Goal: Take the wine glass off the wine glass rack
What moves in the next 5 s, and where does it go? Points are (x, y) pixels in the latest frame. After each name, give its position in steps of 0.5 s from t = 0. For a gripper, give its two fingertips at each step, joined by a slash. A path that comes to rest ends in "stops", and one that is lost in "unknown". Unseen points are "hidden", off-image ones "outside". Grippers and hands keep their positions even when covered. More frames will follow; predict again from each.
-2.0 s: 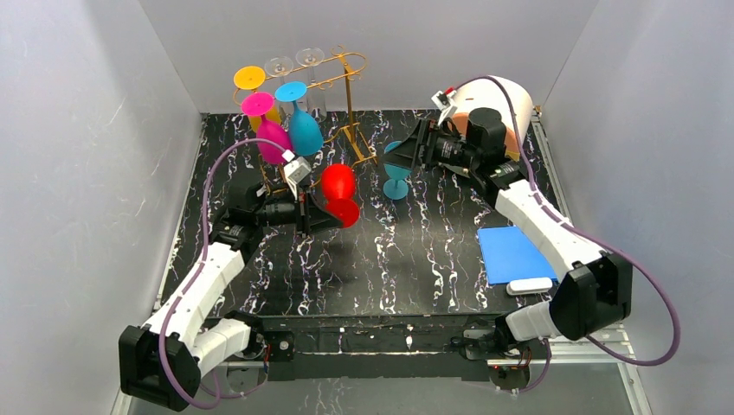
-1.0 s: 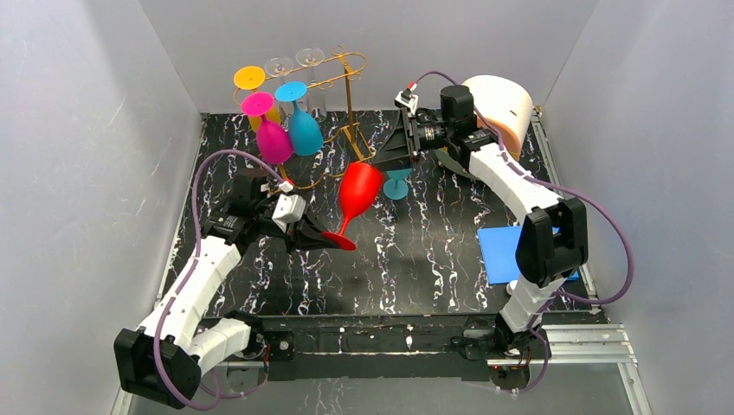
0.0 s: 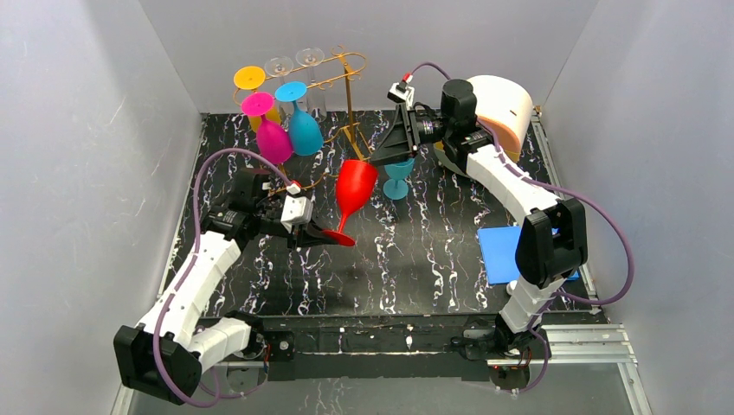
red wine glass: (353, 196) (360, 196) (362, 198) (363, 206) (363, 211) (378, 201) (394, 191) (429, 208) (434, 196) (431, 178) (431, 177)
robot's left gripper: (339, 241)/(339, 241) (343, 242)/(343, 242) (344, 243)/(344, 243) (344, 245)/(341, 256) (343, 252)/(331, 285) (339, 244)/(327, 278) (307, 220)/(317, 257) (276, 198)/(306, 220) (241, 199)/(275, 189) (221, 199)/(255, 184) (223, 198)/(257, 183)
robot's right gripper: (370, 157)/(368, 163) (369, 161)/(368, 163) (363, 173)/(362, 174) (362, 185)/(362, 185) (361, 191)/(361, 191) (370, 189)/(370, 189) (394, 176)/(394, 176) (426, 191)/(426, 191) (427, 169)/(427, 169) (419, 165)/(419, 165) (416, 163)/(423, 162)

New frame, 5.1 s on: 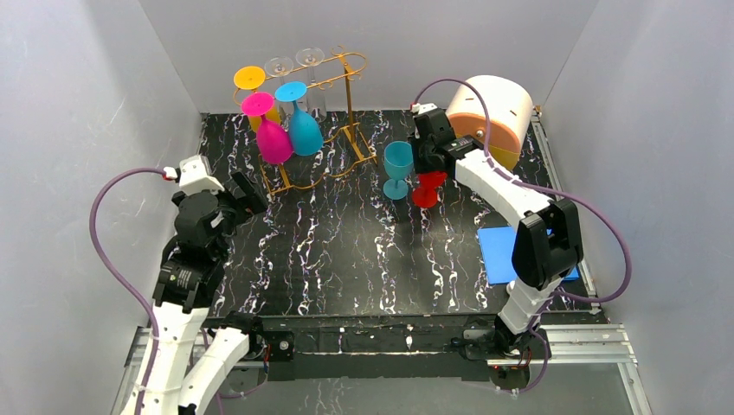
blue wine glass: (302, 122) (302, 122) (302, 122) (302, 122) (302, 123) (303, 118) (304, 112) (305, 115) (306, 124) (316, 146) (321, 169)
robot's left gripper: (222, 197)/(257, 183) (228, 201)/(259, 182) (231, 216)/(263, 198) (231, 214)/(263, 197) (230, 216)/(262, 199) (234, 217)/(266, 201) (233, 217)/(266, 201) (237, 215)/(270, 200) (238, 211)/(270, 196) (248, 202)/(282, 194) (285, 190)/(311, 191)
robot's right gripper: (417, 166)/(422, 165) (398, 134)/(411, 132) (334, 92)/(346, 95) (302, 75)/(316, 79) (296, 83)/(312, 88) (298, 83)/(305, 87) (301, 82)/(302, 82) (303, 81)/(303, 81) (303, 88)/(303, 88) (308, 102)/(308, 102) (319, 137)/(319, 137)

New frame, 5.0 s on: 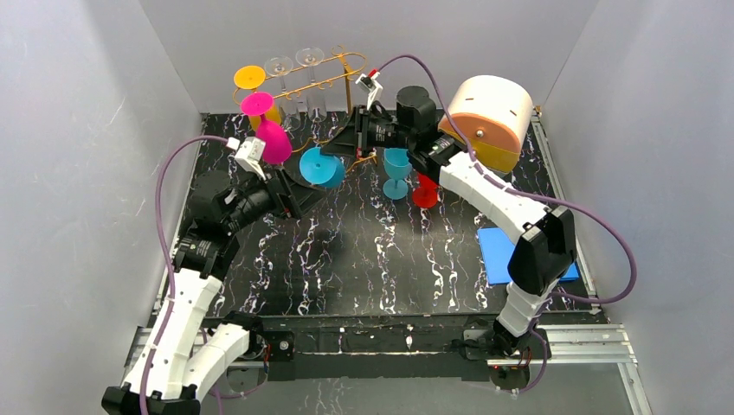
blue wine glass: (321, 169) (329, 171) (337, 179) (338, 180) (343, 183) (340, 184) stops
robot's left gripper: (309, 189)/(325, 191) (325, 186)/(332, 186) (331, 184)/(332, 184) (334, 189)/(334, 189) (339, 192)/(341, 192) (344, 201)/(347, 199) (346, 199)/(347, 199) (347, 195)/(347, 195) (342, 195)/(342, 195) (341, 209)/(341, 209) (336, 228)/(336, 228)
robot's right gripper: (322, 149)/(322, 149) (330, 155)/(330, 155) (340, 161)/(340, 161) (341, 166)/(341, 166) (340, 168)/(340, 168) (341, 168)/(341, 168) (341, 164)/(341, 164) (340, 167)/(341, 167) (340, 170)/(339, 167) (352, 153)/(353, 152) (363, 142)/(367, 142)

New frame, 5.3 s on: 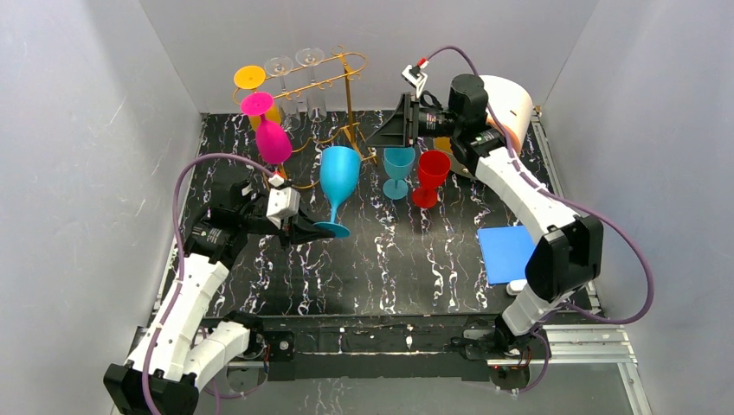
blue wine glass: (338, 186) (346, 195) (345, 196) (347, 196) (349, 198) (346, 201) (347, 195) (361, 183) (419, 186) (458, 191) (474, 192)
robot's left gripper: (336, 234)/(336, 234) (337, 244)/(337, 244) (337, 244)/(337, 244) (337, 245)/(337, 245) (337, 246)/(337, 246) (334, 236)/(332, 256) (325, 226)/(328, 262) (271, 187)/(303, 206) (209, 203)/(244, 188) (220, 202)/(254, 187) (231, 200)/(266, 188)
robot's right gripper: (364, 142)/(367, 143) (347, 147)/(348, 151) (346, 160)/(346, 162) (346, 168)/(345, 169) (346, 177)/(346, 177) (346, 182)/(346, 182) (347, 180)/(347, 180) (364, 170)/(364, 170) (429, 177)/(429, 177) (455, 183)/(455, 183) (464, 179)/(464, 179)

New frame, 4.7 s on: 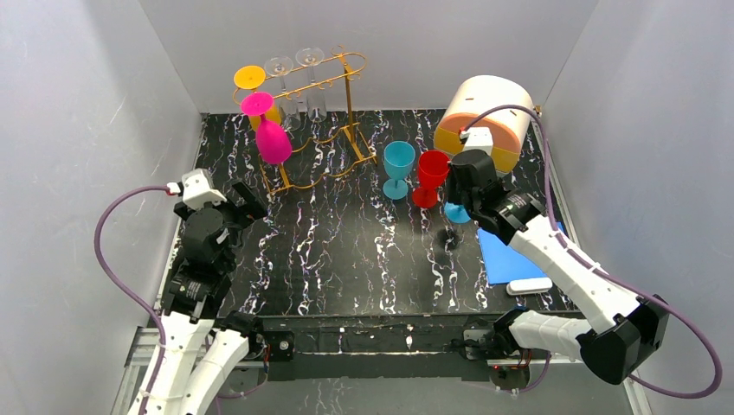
robot's left gripper: (220, 201)/(255, 186) (231, 200)/(266, 188) (231, 200)/(267, 190) (231, 200)/(267, 189) (234, 197)/(269, 188) (236, 199)/(272, 189) (237, 198)/(272, 189) (238, 182)/(274, 173) (259, 158)/(289, 143) (242, 144)/(257, 119) (240, 114)/(244, 99)
robot's right gripper: (456, 182)/(457, 182) (464, 179)/(464, 179) (455, 180)/(455, 180) (453, 176)/(454, 176) (451, 176)/(455, 177) (448, 176)/(454, 176) (449, 172)/(455, 173) (449, 157)/(456, 158) (428, 151)/(443, 154) (419, 150)/(436, 153) (418, 149)/(435, 152)

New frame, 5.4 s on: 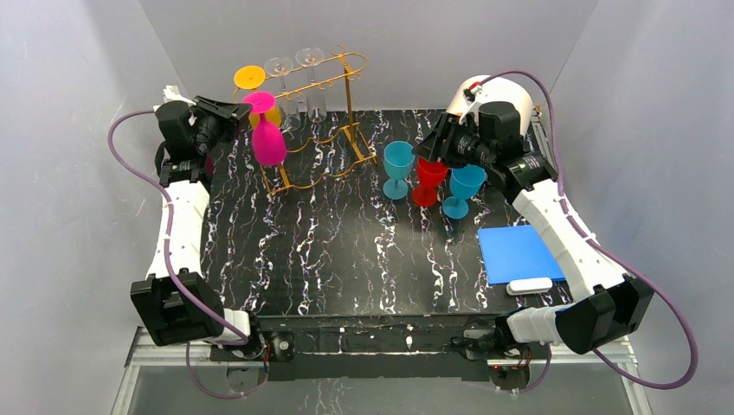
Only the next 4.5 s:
pink wine glass: (266, 131) (261, 127) (261, 128) (268, 119) (265, 127) (266, 129) (261, 129) (295, 142) (330, 157) (341, 167)
robot's left gripper: (249, 107)/(250, 105) (250, 105)/(250, 105) (249, 105)/(249, 105) (248, 101)/(248, 101) (250, 110)/(250, 110) (252, 111)/(252, 111) (250, 109)/(250, 109) (279, 118)/(279, 118) (326, 149)/(326, 149) (341, 161)/(341, 161)
robot's right gripper: (413, 148)/(430, 152) (412, 146)/(429, 151) (410, 145)/(426, 149) (410, 145)/(427, 150) (410, 145)/(428, 150) (411, 146)/(429, 151) (409, 144)/(427, 151) (396, 141)/(411, 148) (380, 143)/(387, 149) (358, 167)/(360, 170)

